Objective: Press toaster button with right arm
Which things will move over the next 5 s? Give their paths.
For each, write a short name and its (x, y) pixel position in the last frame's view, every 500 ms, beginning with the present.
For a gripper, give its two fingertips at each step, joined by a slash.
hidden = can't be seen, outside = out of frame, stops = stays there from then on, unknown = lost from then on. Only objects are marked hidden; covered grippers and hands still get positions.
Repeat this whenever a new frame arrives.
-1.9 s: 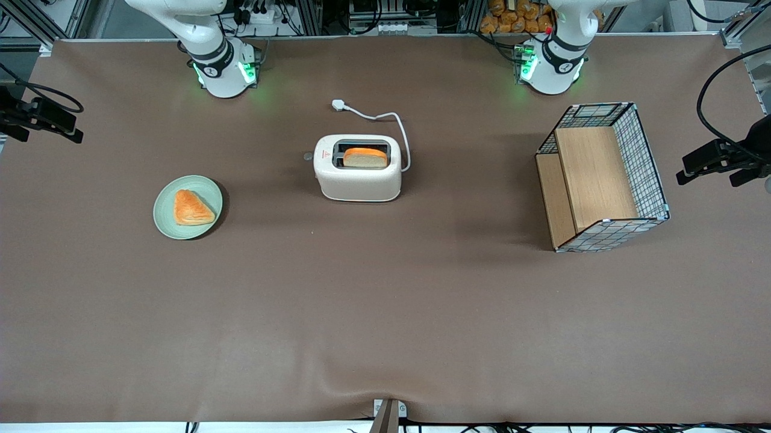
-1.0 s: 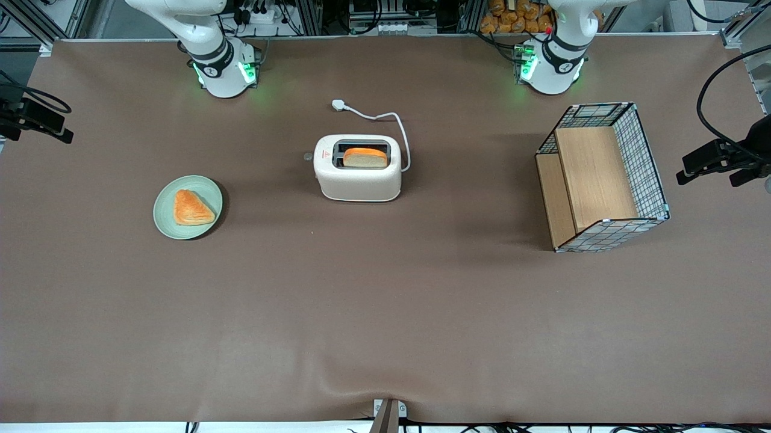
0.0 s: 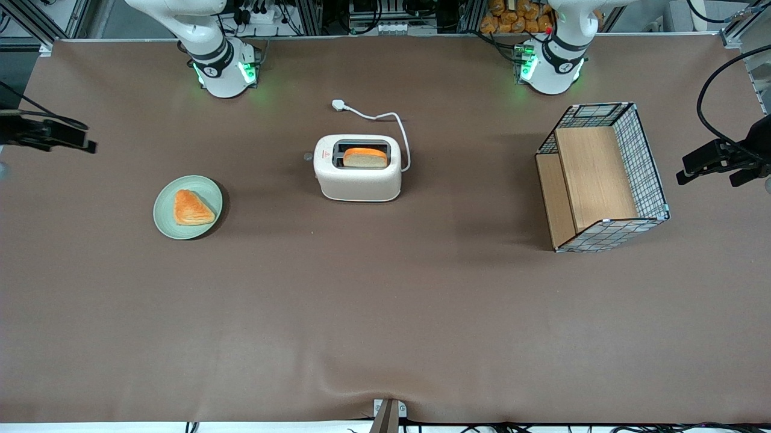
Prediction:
gripper: (53, 148)/(94, 149) (137, 155)/(173, 150) (191, 153)/(220, 148) (237, 144)/(265, 136) (254, 145)/(265, 143) (283, 151)/(283, 151) (292, 154)/(292, 154) (299, 153)/(299, 153) (302, 151)/(302, 151) stops

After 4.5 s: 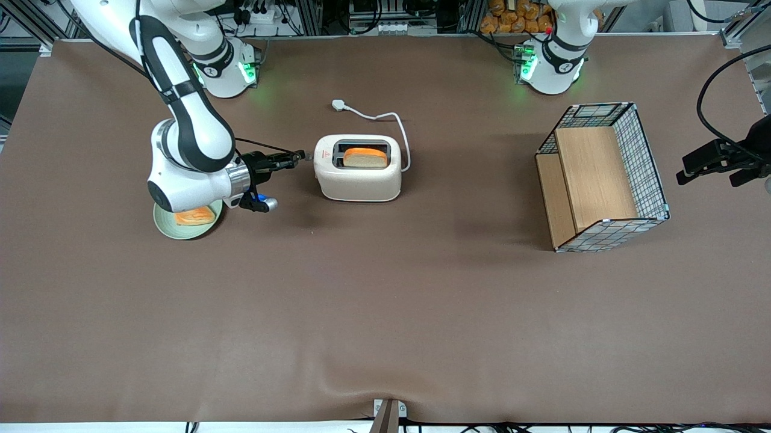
gripper: (304, 153)/(304, 153) (306, 156)/(306, 156) (308, 159)/(308, 159) (308, 160)/(309, 160) (309, 160)/(310, 160) (311, 162)/(311, 162) (314, 163)/(314, 163) (314, 163)/(314, 163) (304, 175)/(309, 176) (269, 192)/(289, 194) (212, 221)/(238, 219)

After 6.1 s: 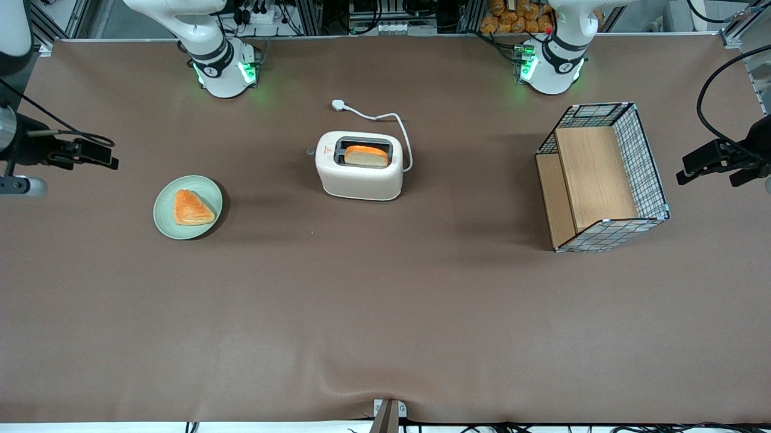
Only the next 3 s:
gripper: (75, 166)/(116, 165) (41, 155)/(86, 157) (23, 143)/(76, 148) (15, 142)/(68, 147) stops

